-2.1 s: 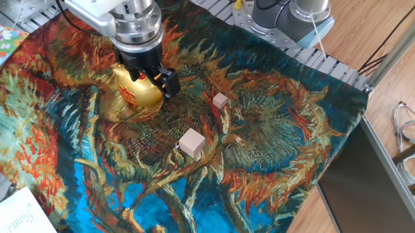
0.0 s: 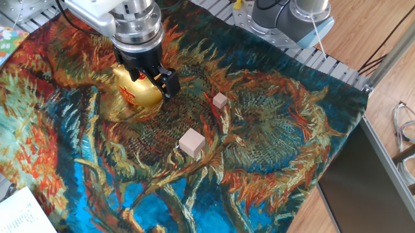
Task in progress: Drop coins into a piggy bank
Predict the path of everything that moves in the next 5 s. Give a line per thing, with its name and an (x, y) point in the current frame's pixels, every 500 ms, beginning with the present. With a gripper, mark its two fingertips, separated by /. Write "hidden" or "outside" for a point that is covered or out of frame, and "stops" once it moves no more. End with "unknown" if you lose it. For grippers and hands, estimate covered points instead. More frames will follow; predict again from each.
gripper: (167, 98)/(139, 79) (167, 98)/(139, 79) (167, 98)/(139, 79) (155, 104)/(139, 94) (149, 111)/(132, 102) (150, 112)/(133, 102) (151, 107)/(136, 98) (150, 110)/(139, 103) (155, 108)/(144, 100) (168, 107)/(154, 98) (172, 111)/(155, 101)

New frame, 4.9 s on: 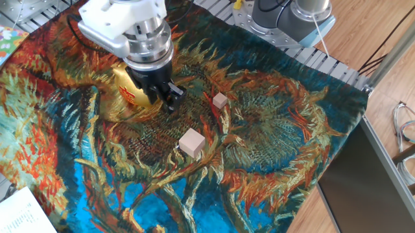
gripper: (172, 111)/(156, 101) (168, 121)/(151, 111) (162, 123)/(145, 113) (159, 131)/(143, 120) (159, 126)/(143, 116) (161, 126)/(145, 115) (161, 140)/(147, 130) (166, 147)/(151, 137) (163, 157)/(150, 147) (161, 160)/(149, 150) (166, 159)/(154, 149)

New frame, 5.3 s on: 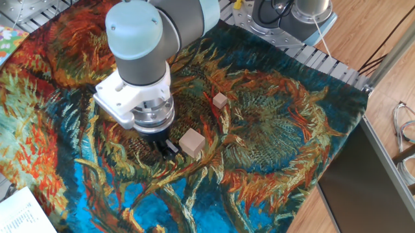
gripper: (166, 160)/(155, 150) (170, 154)/(158, 144) (171, 152)/(160, 142) (174, 152)/(163, 143) stops

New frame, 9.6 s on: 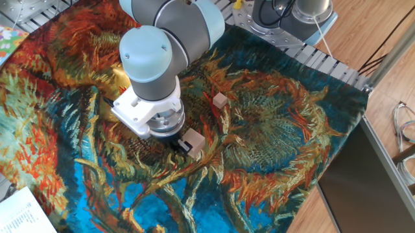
gripper: (177, 153)/(168, 146) (178, 153)/(169, 145) (179, 154)/(170, 146) (179, 153)/(170, 146) (179, 153)/(171, 146) (177, 151)/(174, 149) (172, 147)/(172, 147) (168, 144)/(168, 144) (166, 147)/(166, 146) (159, 132)/(158, 132) (156, 125)/(155, 125)

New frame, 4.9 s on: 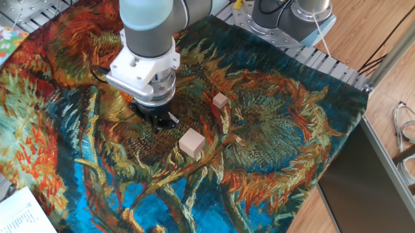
small silver coin: (155, 131) (153, 111) (154, 105) (154, 101) (154, 96) (154, 91) (150, 81) (148, 77) (148, 76) (145, 70) (142, 65)
gripper: (157, 130)/(157, 130) (155, 110)/(154, 109) (156, 103)/(155, 102) (155, 101)/(155, 101) (157, 93)/(156, 93) (156, 91)/(156, 91) (150, 79)/(150, 78) (149, 74)/(148, 74) (151, 75)/(151, 75) (147, 67)/(146, 67) (143, 64)/(143, 63)

